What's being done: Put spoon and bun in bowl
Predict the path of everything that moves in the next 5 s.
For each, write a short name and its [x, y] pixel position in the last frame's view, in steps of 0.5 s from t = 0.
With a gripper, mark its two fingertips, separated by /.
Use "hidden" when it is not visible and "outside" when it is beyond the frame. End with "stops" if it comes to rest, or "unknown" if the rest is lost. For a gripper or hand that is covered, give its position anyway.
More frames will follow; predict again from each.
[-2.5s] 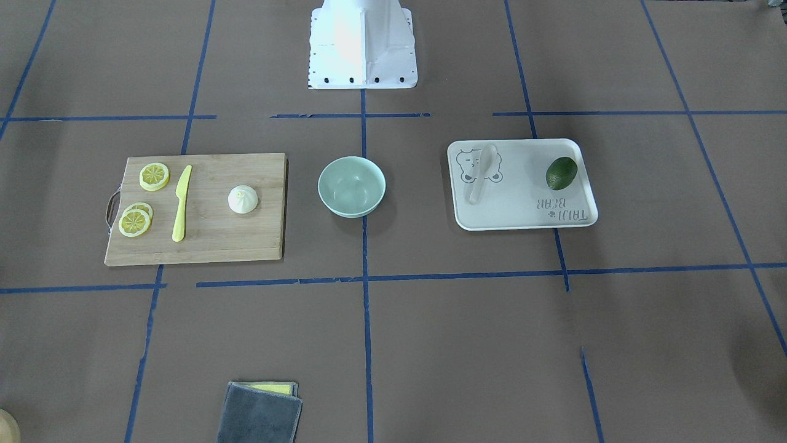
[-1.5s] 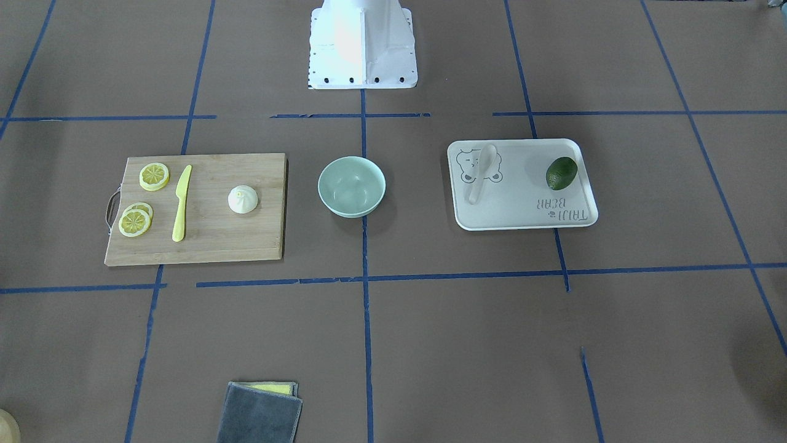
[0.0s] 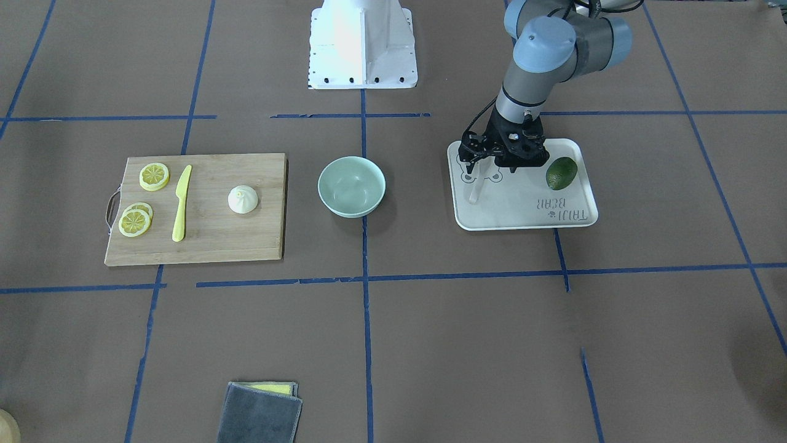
white spoon: [482, 172] [482, 172] [482, 172] [482, 172] [486, 177] [490, 183] [494, 188] [456, 191] [416, 194] [387, 196] [374, 196]
robot's left gripper: [512, 170]/[472, 171] [495, 171]/[459, 172] [493, 174]/[461, 174] [490, 180]/[464, 179] [483, 180]/[468, 180] [477, 179]/[474, 179] [493, 195]/[490, 195] [479, 205]/[476, 205] [418, 203]/[415, 203] [383, 199]/[380, 200] [377, 202]/[374, 203]
robot's right gripper: outside outside outside outside outside outside outside [68, 201]/[17, 204] [152, 205]/[106, 206] [219, 201]/[174, 202] [247, 197]/[204, 198]

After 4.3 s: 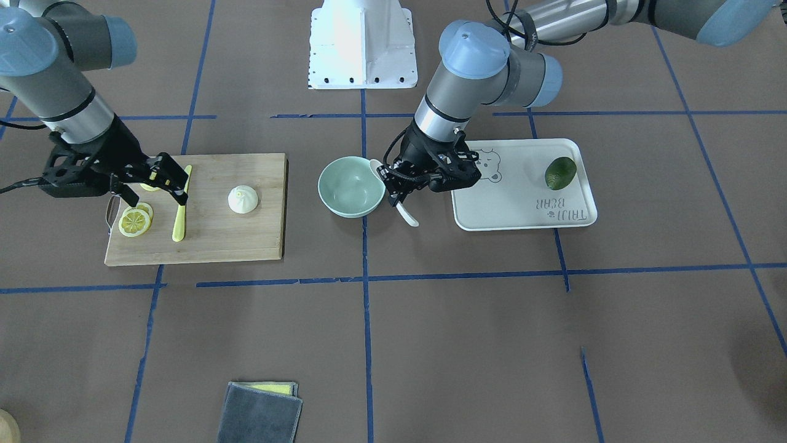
white spoon: [395, 196] [378, 196] [370, 196] [363, 197] stops
round white bun: [243, 199] [243, 199] [243, 199] [243, 199] [244, 199] [244, 198] [262, 195] [298, 190] [325, 189] [343, 192] [346, 200]
robot's left gripper: [393, 202]/[390, 203] [379, 201]/[376, 201] [385, 201]/[364, 204] [422, 197]/[382, 203] [449, 194]/[409, 200] [461, 197]/[422, 205] [513, 202]/[469, 208] [610, 214]/[559, 213] [658, 220]/[603, 217] [711, 221]/[653, 216] [783, 215]/[719, 209]
robot's right gripper: [192, 204]/[146, 205] [238, 198]/[194, 199] [253, 197]/[210, 199] [258, 200]/[217, 201] [263, 208]/[225, 209] [247, 209]/[240, 209] [256, 205]/[251, 205] [299, 200]/[295, 200] [338, 190]/[334, 190] [358, 187]/[340, 187] [359, 187]/[313, 187]

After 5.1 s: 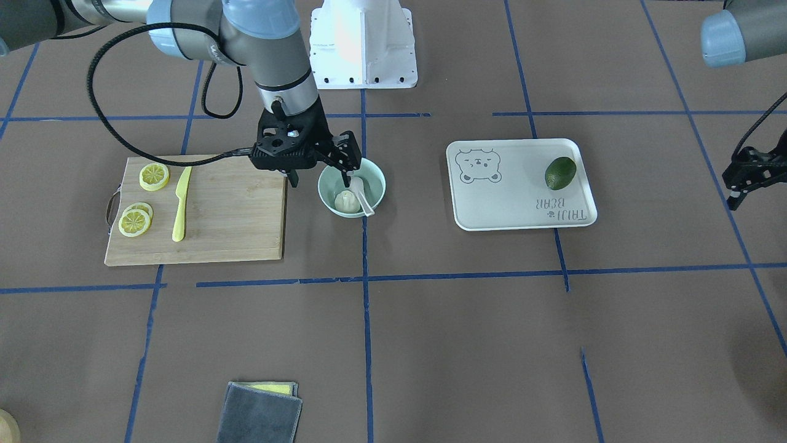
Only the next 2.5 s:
robot's left gripper: outside/[733, 206] outside outside outside outside outside
robot's right gripper: [348, 188]/[300, 188] [246, 182]/[189, 184] [65, 183]/[0, 189] outside outside outside

